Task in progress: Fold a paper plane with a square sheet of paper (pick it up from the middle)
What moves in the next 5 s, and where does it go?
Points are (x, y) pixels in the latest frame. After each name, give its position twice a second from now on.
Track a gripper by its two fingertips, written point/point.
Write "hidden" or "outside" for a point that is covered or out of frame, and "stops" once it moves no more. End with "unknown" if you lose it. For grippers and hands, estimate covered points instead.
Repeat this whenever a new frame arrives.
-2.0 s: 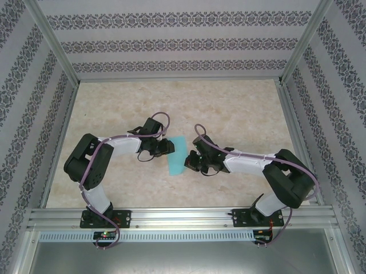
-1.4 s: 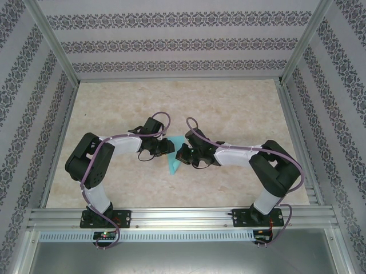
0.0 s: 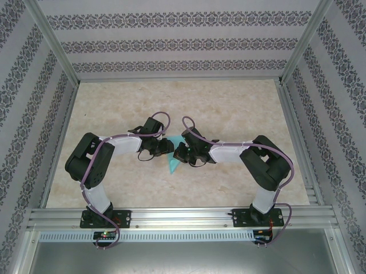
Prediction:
robot's left gripper: (168, 153)/(173, 151) (167, 151)/(171, 150) (168, 151)/(169, 151) (168, 151)/(169, 151) (168, 151)/(169, 151) (168, 151)/(169, 151) (165, 149)/(167, 149) (160, 149)/(162, 148) (165, 153)/(167, 153) (170, 157)/(170, 157) (169, 158)/(170, 157)

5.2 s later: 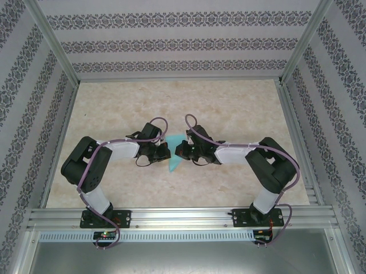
robot's right gripper: (175, 154)/(175, 154) (179, 157)/(179, 157) (181, 154)/(181, 154) (185, 151)/(185, 151) (186, 149)/(186, 149) (179, 149)/(179, 149) (172, 167)/(172, 167) (172, 169)/(172, 169) (169, 171)/(169, 171) (169, 170)/(169, 170) (175, 163)/(175, 163)

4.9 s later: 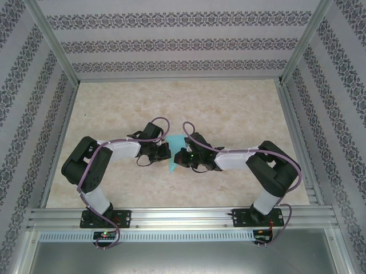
robot's left gripper: (169, 157)/(169, 157) (168, 154)/(170, 153) (171, 166)/(171, 166) (172, 168)/(172, 168) stops
robot's right gripper: (174, 161)/(174, 161) (176, 164)/(176, 164) (176, 163)/(176, 163) (176, 163)/(176, 163) (175, 163)/(175, 163) (181, 156)/(181, 156) (192, 144)/(192, 144) (177, 156)/(177, 156) (185, 152)/(185, 152) (178, 151)/(178, 151) (177, 157)/(178, 157)

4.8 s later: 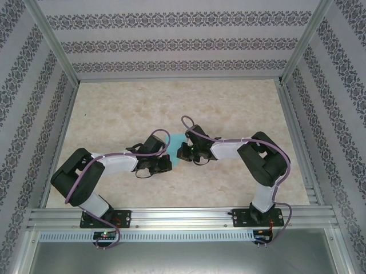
robot's left gripper: (170, 169)/(170, 169) (173, 164)/(174, 164) (173, 167)/(174, 167) (170, 171)/(171, 171) (164, 175)/(167, 174) (168, 157)/(170, 157) stops
robot's right gripper: (178, 157)/(178, 157) (177, 157)/(177, 157) (177, 157)/(177, 157) (177, 158)/(177, 158) (177, 157)/(177, 158) (184, 143)/(190, 145) (184, 151)/(190, 154) (180, 150)/(186, 153) (179, 151)/(184, 154) (176, 150)/(181, 154) (175, 152)/(180, 157)

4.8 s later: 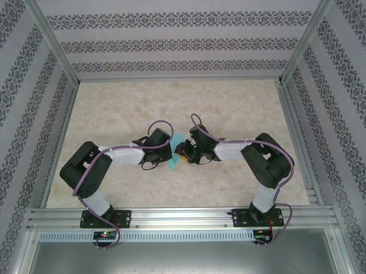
turquoise folded paper: (175, 149) (177, 146) (179, 144) (183, 141) (191, 145) stops
robot's left gripper: (168, 156)/(168, 156) (168, 156)/(168, 156) (168, 156)/(170, 156) (159, 144)/(169, 142) (162, 147)/(176, 150) (175, 149)/(184, 156) (179, 155)/(185, 162) (183, 156)/(185, 158) (183, 155)/(185, 157) (182, 156)/(184, 157) (182, 158)/(184, 159)
robot's right gripper: (175, 154)/(180, 158) (177, 147)/(181, 152) (183, 150)/(183, 150) (187, 142)/(187, 142) (192, 144)/(192, 144) (192, 150)/(192, 150) (193, 149)/(193, 149) (191, 148)/(193, 150) (194, 139)/(201, 146) (190, 148)/(195, 152) (186, 146)/(191, 151)

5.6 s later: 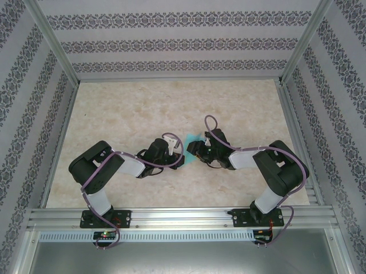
robot's left gripper: (183, 158)/(185, 158) (184, 156)/(187, 157) (177, 153)/(183, 153) (176, 153)/(180, 153) (182, 151)/(183, 151) (181, 154)/(182, 153) (182, 155)/(183, 154) stops

